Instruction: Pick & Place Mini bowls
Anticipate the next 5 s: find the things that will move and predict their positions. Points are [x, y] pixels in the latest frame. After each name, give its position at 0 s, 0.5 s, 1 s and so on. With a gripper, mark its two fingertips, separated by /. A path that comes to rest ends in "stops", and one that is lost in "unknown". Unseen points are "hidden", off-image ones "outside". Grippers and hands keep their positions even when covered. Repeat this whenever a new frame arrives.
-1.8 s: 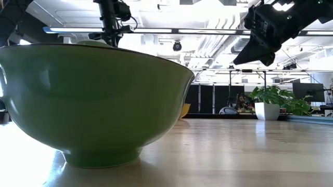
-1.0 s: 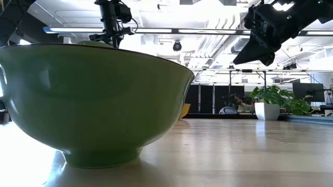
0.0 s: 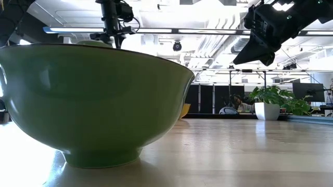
green bowl: [95, 104] [95, 104] [95, 104] [95, 104] [95, 104] [95, 104] [95, 104] [95, 104] [91, 99] [82, 86] [71, 81]
robot's left gripper: [114, 55]/[118, 54] [114, 51]/[120, 49] [112, 49]/[118, 47] [128, 28]/[129, 28] outside outside [74, 12]/[74, 5] [86, 72]/[93, 53] [89, 97]/[95, 88] [70, 106]/[70, 105] [66, 78]/[66, 78]

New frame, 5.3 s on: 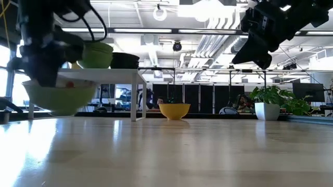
green bowl: [61, 96] [65, 108] [60, 110] [61, 110] [61, 110] [69, 84] [82, 39] [90, 24] [95, 28] [94, 39] [94, 43]
robot's left gripper: [50, 95]/[51, 95] [47, 107]/[48, 106] [31, 94]/[40, 92] [45, 67]/[34, 60] [49, 94]/[38, 94] [50, 106]/[48, 106] [59, 57]/[59, 57] outside [98, 18]/[98, 18] [95, 38]/[95, 38] [98, 38]/[98, 37]
robot's right gripper: [233, 61]/[233, 61] [227, 60]/[227, 60] [224, 60]/[224, 60] [222, 59]/[222, 59] stops

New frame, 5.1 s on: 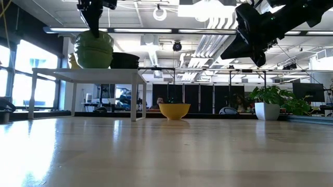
yellow bowl: [174, 111] [174, 111] [174, 111] [174, 111] [174, 111] [174, 111] [174, 111] [175, 106] [177, 90] [149, 92] [134, 102]
robot's left gripper: [97, 38]/[98, 37] [97, 34]/[98, 33] [107, 20]/[108, 20] [129, 3]/[129, 3] [137, 12]/[137, 12] [126, 9]/[126, 9] [126, 9]/[126, 9] [116, 21]/[116, 21] [97, 26]/[97, 26] [83, 31]/[83, 31] [82, 37]/[82, 37]
robot's right gripper: [221, 58]/[221, 58] [221, 57]/[221, 57] [220, 60]/[220, 60] [219, 63]/[219, 63] [212, 58]/[212, 58] [202, 88]/[208, 92] [185, 103]/[192, 106] [185, 107]/[186, 108] [198, 83]/[198, 83] [166, 93]/[167, 94] [153, 100]/[154, 100]

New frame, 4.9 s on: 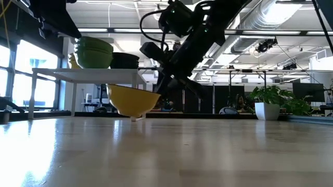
yellow bowl: [133, 101] [137, 108] [138, 109] [138, 110] [138, 112] [138, 112] [138, 112] [138, 112] [137, 111] [137, 102] [153, 44]
robot's left gripper: [81, 35]/[81, 35] [92, 35]/[92, 35] [106, 41]/[106, 41] [111, 35]/[111, 35] [114, 43]/[114, 43] [140, 48]/[141, 45] [144, 59]/[144, 54] [141, 89]/[141, 89] [140, 103]/[141, 106] [142, 93]/[142, 93] [156, 36]/[156, 35]
robot's right gripper: [154, 100]/[154, 100] [156, 102]/[157, 103] [153, 101]/[157, 103] [155, 61]/[160, 68] [170, 65]/[170, 66] [209, 66]/[209, 66] [217, 69]/[217, 69] stops

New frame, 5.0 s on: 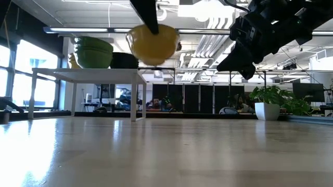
yellow bowl: [153, 44] [163, 2] [130, 9] [103, 22] [78, 41] [73, 52] [77, 54] [80, 56] stops
robot's left gripper: [156, 36]/[156, 35] outside [136, 4]/[136, 4] [115, 14]/[115, 14] [90, 37]/[90, 37] [86, 50]/[86, 50] [93, 51]/[93, 51] [94, 51]/[95, 51] [96, 49]/[100, 49] [122, 19]/[123, 18] [154, 17]/[154, 16]
robot's right gripper: [217, 68]/[217, 69] [217, 69]/[217, 69] [216, 69]/[216, 69] [215, 71]/[215, 71] [215, 71]/[215, 71] [215, 72]/[215, 72] [215, 72]/[215, 72] [215, 72]/[215, 72] [215, 72]/[215, 72] [215, 67]/[215, 67] [225, 41]/[225, 41]

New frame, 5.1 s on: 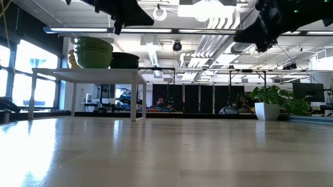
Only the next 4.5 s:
robot's left gripper: [154, 20]/[154, 20] [147, 18]/[147, 18] [113, 28]/[113, 28] [85, 45]/[85, 45] [89, 48]/[89, 48] [89, 50]/[89, 50] stops
robot's right gripper: [231, 39]/[231, 39] [265, 34]/[265, 34] [262, 33]/[262, 33] [257, 42]/[257, 42] [255, 49]/[255, 49] stops

